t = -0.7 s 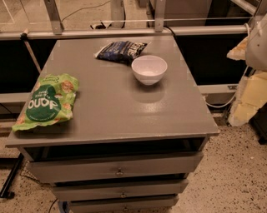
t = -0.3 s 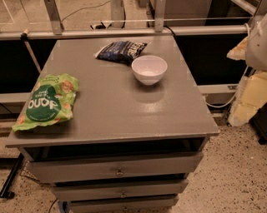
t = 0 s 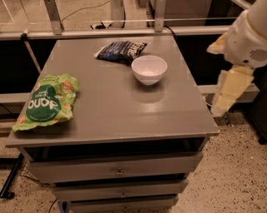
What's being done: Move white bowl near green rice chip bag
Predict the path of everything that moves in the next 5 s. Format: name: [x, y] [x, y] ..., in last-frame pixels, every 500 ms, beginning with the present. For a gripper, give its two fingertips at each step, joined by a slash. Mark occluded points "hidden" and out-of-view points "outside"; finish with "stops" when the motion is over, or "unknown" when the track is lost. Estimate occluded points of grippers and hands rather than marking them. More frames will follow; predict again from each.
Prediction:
white bowl: [149, 70] [149, 70] [149, 70] [149, 70] [149, 70] [149, 70] [147, 73] [146, 76] [144, 71] [134, 69] [116, 76]
robot gripper with yellow fingers: [208, 50]/[215, 115] [182, 46]/[194, 103] [164, 47]/[179, 99] [149, 52]/[168, 100] [143, 58]/[162, 103] [143, 67]/[157, 104] [145, 78]/[152, 97] [147, 80]/[149, 89] [145, 75]/[147, 83] [138, 73]/[140, 81] [121, 81]/[124, 90]

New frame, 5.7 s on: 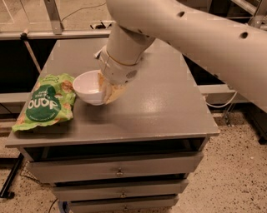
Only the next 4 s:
white bowl: [93, 87] [88, 93] [83, 98] [80, 101] [79, 102] [79, 102] stops
robot gripper with yellow fingers: [101, 94]/[104, 103] [96, 99]/[100, 108] [91, 104]/[96, 113] [88, 108]/[93, 117] [87, 109]/[92, 119] [86, 110]/[93, 121] [81, 103]/[100, 126] [72, 93]/[111, 133] [79, 84]/[124, 131]

